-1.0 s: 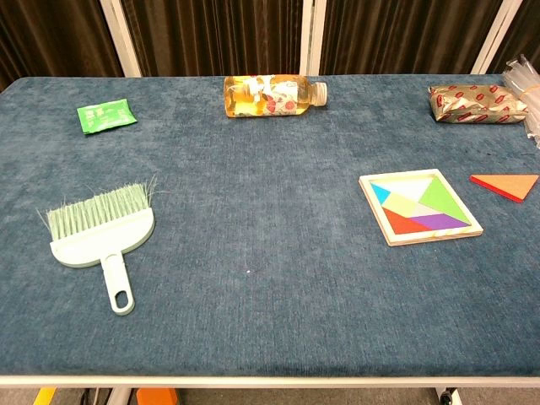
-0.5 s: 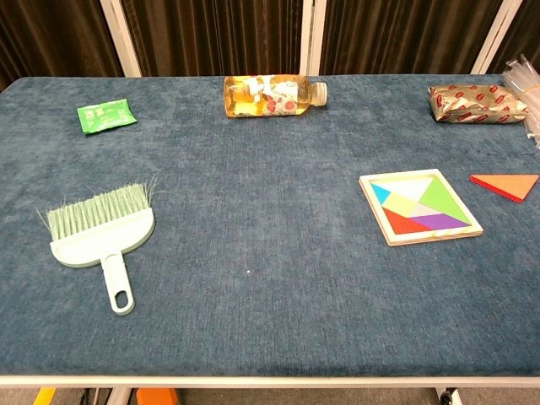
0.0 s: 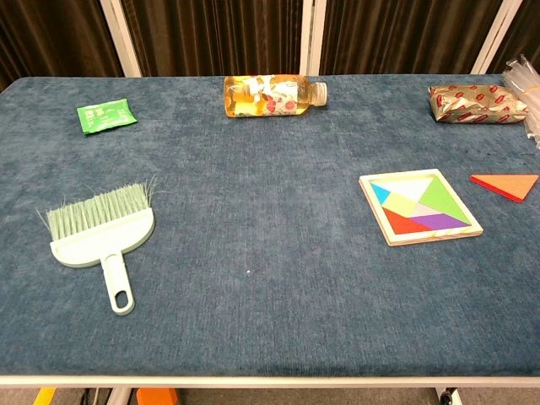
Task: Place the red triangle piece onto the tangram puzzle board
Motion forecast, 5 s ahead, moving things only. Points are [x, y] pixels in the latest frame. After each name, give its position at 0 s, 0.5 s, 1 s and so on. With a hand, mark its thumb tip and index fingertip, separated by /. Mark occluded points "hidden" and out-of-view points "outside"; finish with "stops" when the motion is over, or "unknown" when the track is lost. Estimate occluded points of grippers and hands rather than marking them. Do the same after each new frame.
red triangle piece: [509, 185] [509, 185] [509, 185] [508, 184] [497, 177] [471, 160] [424, 167] [410, 176] [411, 173] [411, 176] [408, 178]
black and silver robot hand: outside [538, 181]/[506, 133] [524, 203]/[488, 161] [517, 205]/[487, 173] [508, 196]/[481, 168] [484, 179]/[455, 150] [437, 187]/[409, 159] [419, 196]/[395, 167] [418, 190]/[396, 165] [416, 193]/[397, 168] [413, 195]/[394, 169]

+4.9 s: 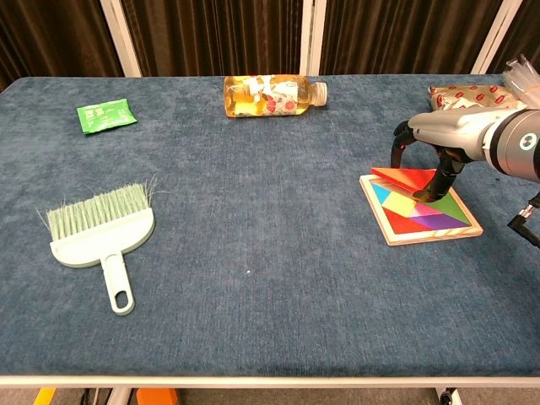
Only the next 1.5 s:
black and silver robot hand: [413, 195]/[394, 169] [411, 198]/[393, 171] [414, 197]/[396, 171] [419, 200]/[388, 143]

